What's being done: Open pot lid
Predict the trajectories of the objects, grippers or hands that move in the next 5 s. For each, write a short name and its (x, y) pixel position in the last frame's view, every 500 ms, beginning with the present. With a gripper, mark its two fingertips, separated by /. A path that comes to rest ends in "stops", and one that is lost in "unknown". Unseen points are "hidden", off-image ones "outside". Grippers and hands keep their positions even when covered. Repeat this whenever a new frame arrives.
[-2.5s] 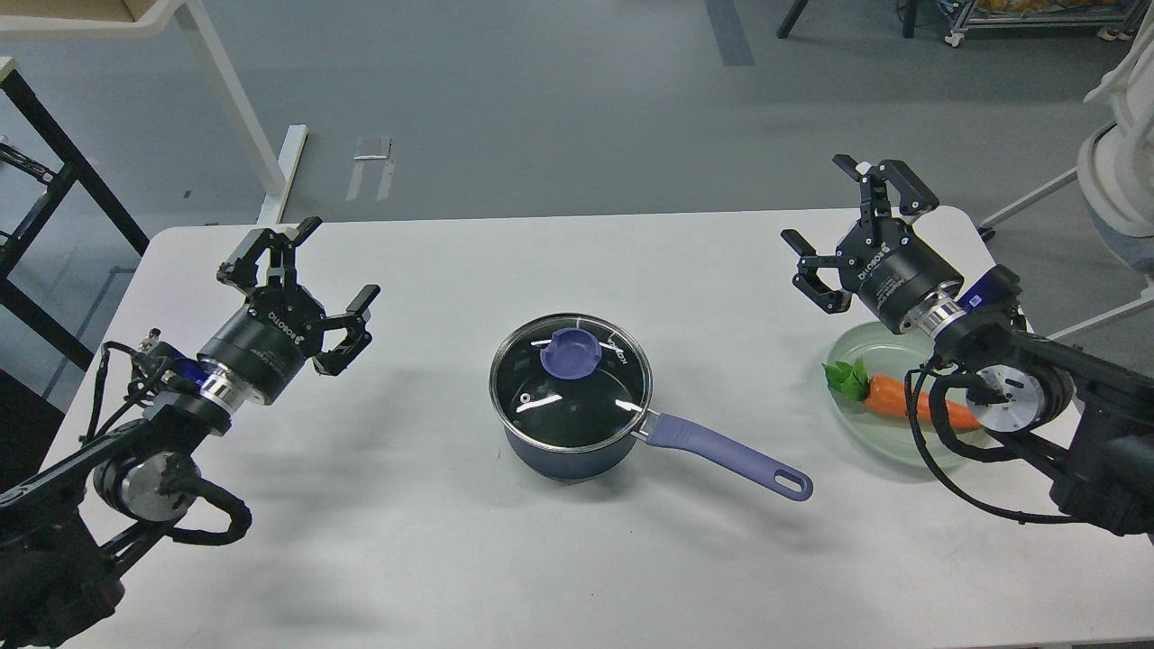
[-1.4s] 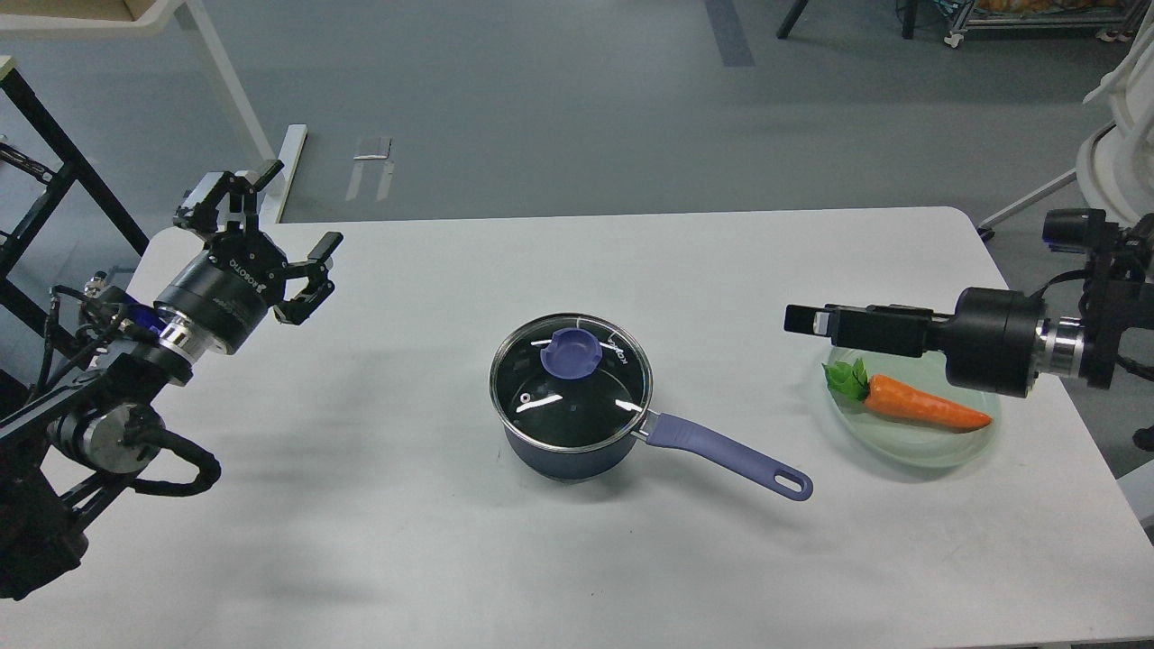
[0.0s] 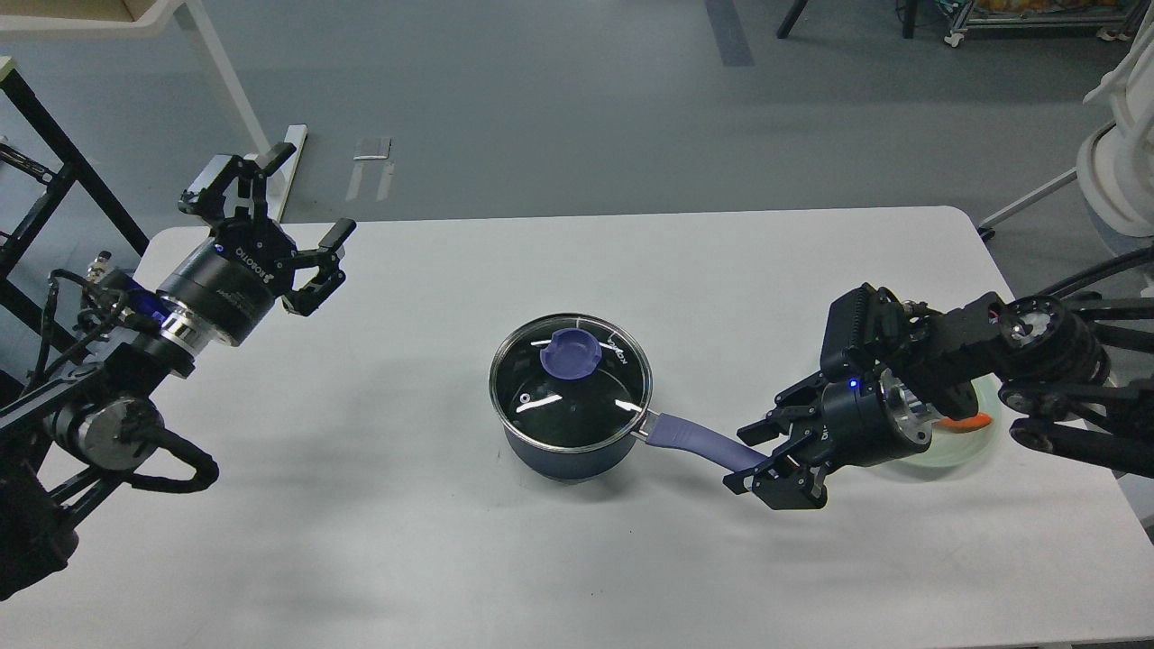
glass lid with blue knob: (570, 382) (570, 382) (564, 389) (568, 388) (568, 388) (568, 388) (556, 376) (389, 311) (283, 405) (275, 429) (279, 435)
robot's left gripper: (283, 147)/(341, 216) (295, 149)/(350, 218) (411, 150)/(416, 204) (594, 333)/(556, 279) (616, 377)/(584, 311) (602, 388)/(577, 340) (586, 358)/(577, 340) (406, 280)/(392, 262) (301, 391)/(286, 373) (306, 416)/(283, 391) (307, 429)/(268, 390)

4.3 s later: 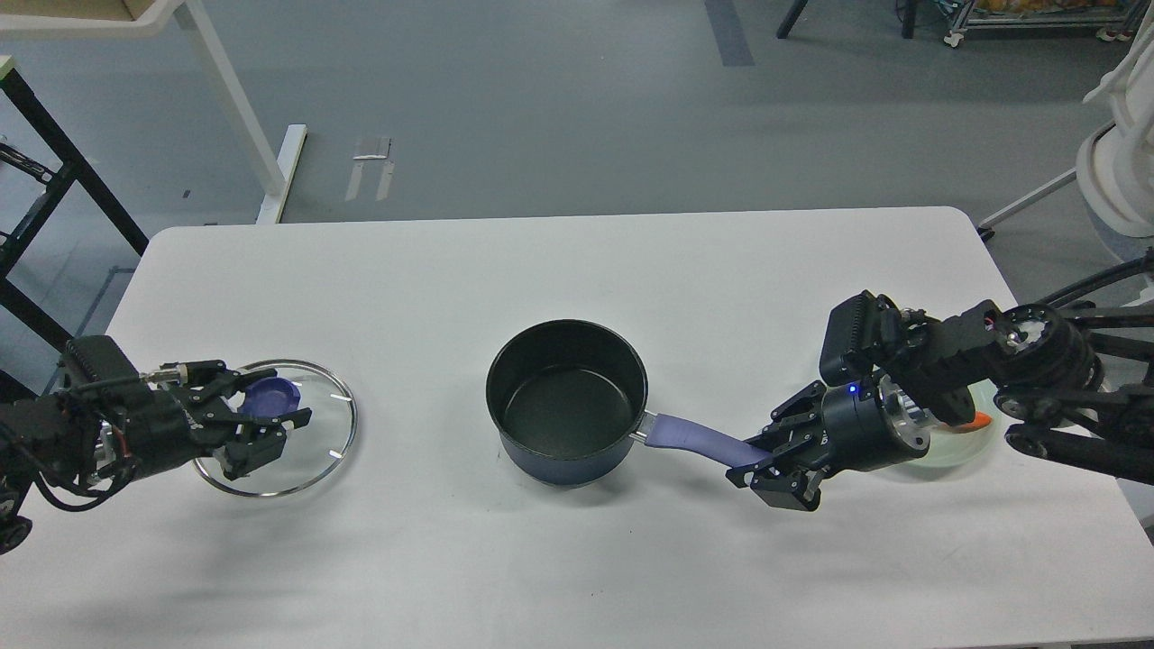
robot's left gripper: (303, 406)/(283, 384) (306, 425)/(272, 391) (306, 427)/(259, 383) (305, 411)/(274, 385) (308, 426)/(270, 393) (308, 421)/(263, 382) (299, 416)/(285, 403) (312, 424)/(264, 382) (302, 249)/(253, 255) (239, 127)/(240, 191) (282, 165)/(300, 234)
robot's right gripper: (733, 480)/(740, 458) (734, 480)/(741, 458) (733, 481)/(740, 458) (731, 482)/(739, 458) (731, 483)/(738, 459) (730, 483)/(738, 459) (730, 483)/(738, 459) (731, 483)/(738, 459) (731, 495)/(747, 440) (689, 340)/(727, 306) (815, 59)/(805, 137)

